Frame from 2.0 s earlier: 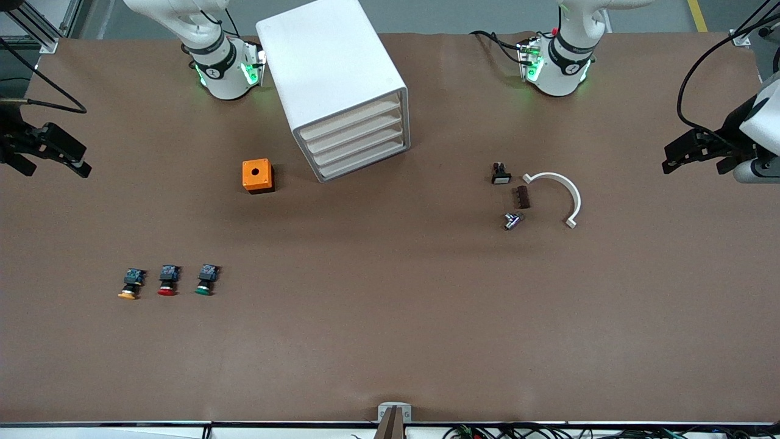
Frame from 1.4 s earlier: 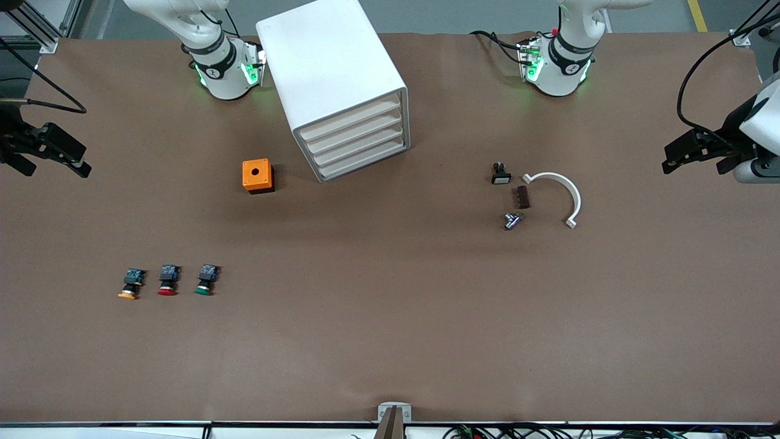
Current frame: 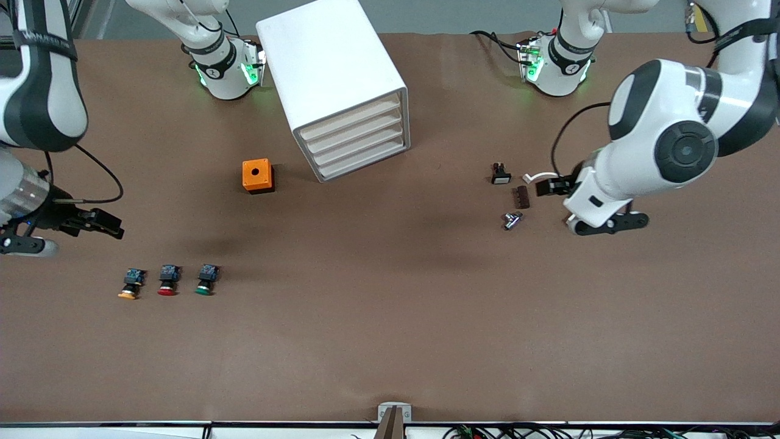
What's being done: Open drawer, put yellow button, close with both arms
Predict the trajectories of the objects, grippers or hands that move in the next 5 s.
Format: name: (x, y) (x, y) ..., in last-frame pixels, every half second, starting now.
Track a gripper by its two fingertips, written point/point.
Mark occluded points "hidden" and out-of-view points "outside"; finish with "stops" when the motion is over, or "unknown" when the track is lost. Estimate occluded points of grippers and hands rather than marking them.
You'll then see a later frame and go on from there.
yellow push button: (132, 284) (132, 284) (132, 284) (132, 284) (132, 284) (132, 284) (132, 281) (132, 272) (146, 250) (193, 218) (241, 185)
white cabinet drawer: (333, 77) (333, 77) (333, 77) (333, 77) (333, 77) (333, 77) (333, 77) (333, 78) (343, 100) (351, 119) (358, 135)
robot's left gripper: (544, 191)/(585, 185) (473, 183)/(502, 157) (430, 183)/(444, 149) (401, 163)/(407, 132) (387, 139)/(390, 118) (374, 118)/(377, 99) (373, 108)/(374, 102) (373, 107)/(374, 103) (384, 127)/(385, 122) (399, 161)/(399, 155) (399, 169)/(400, 157)
robot's right gripper: (80, 232)/(120, 234) (93, 254)/(129, 254) (105, 266)/(138, 266) (117, 270)/(149, 270) (123, 276)/(145, 276) (128, 278)/(142, 278) (128, 275)/(142, 275) (129, 263)/(143, 262) (142, 238)/(157, 240) (179, 204)/(194, 210) (246, 169)/(260, 180)

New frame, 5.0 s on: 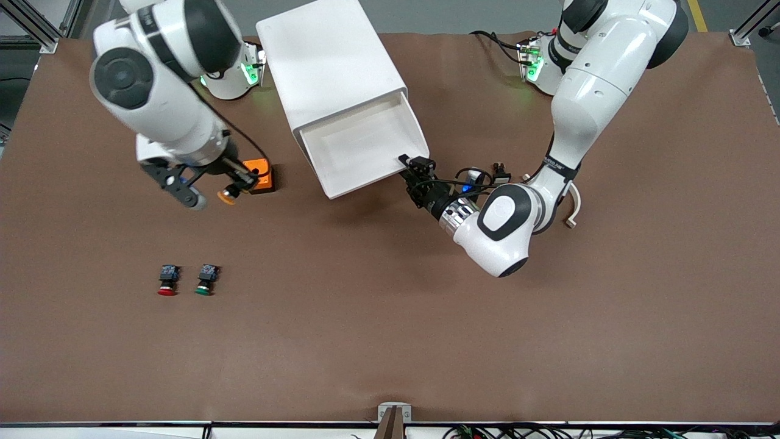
yellow push button: (235, 188) (296, 159) (333, 151) (352, 158) (368, 164) (368, 163) (367, 161) (366, 160) (358, 145) (351, 127) (347, 116)
white cabinet drawer: (358, 135) (358, 135) (358, 135) (358, 135) (358, 135) (358, 135) (357, 133) (356, 131) (349, 114) (341, 95) (335, 82)
robot's left gripper: (399, 168)/(400, 157) (399, 186)/(409, 156) (408, 192)/(430, 162) (425, 208)/(452, 182) (435, 223)/(465, 199) (415, 221)/(449, 205) (389, 197)/(424, 183) (377, 181)/(411, 168) (367, 168)/(400, 154) (358, 150)/(389, 135) (352, 138)/(382, 122)
robot's right gripper: (240, 172)/(253, 183) (309, 140)/(319, 152) (357, 137)/(365, 151) (374, 151)/(380, 164) (366, 145)/(380, 175) (294, 157)/(322, 184) (199, 178)/(236, 196) (113, 190)/(155, 197) (56, 179)/(103, 177) (37, 160)/(89, 158) (45, 158)/(96, 156)

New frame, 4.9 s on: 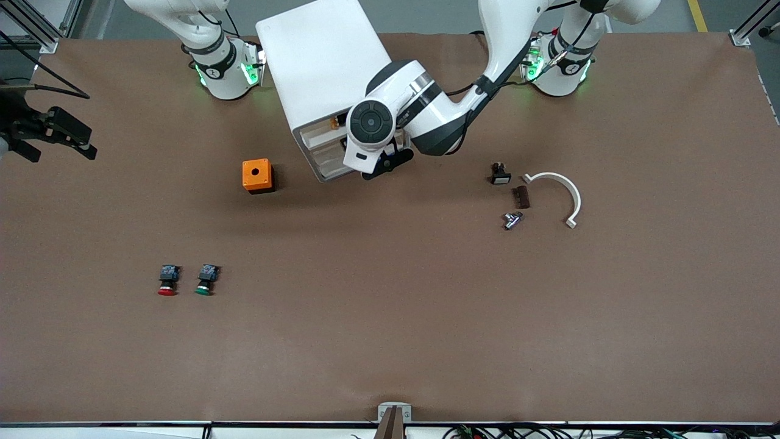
robot's left gripper: (354, 141)/(384, 125) (349, 133)/(379, 117) (349, 135)/(379, 119) (371, 174)/(402, 155) (443, 199)/(479, 180) (535, 176)/(578, 163) (611, 162)/(657, 158) (665, 138)/(710, 138) (657, 149)/(703, 150) (661, 133)/(709, 135) (663, 129)/(713, 130)

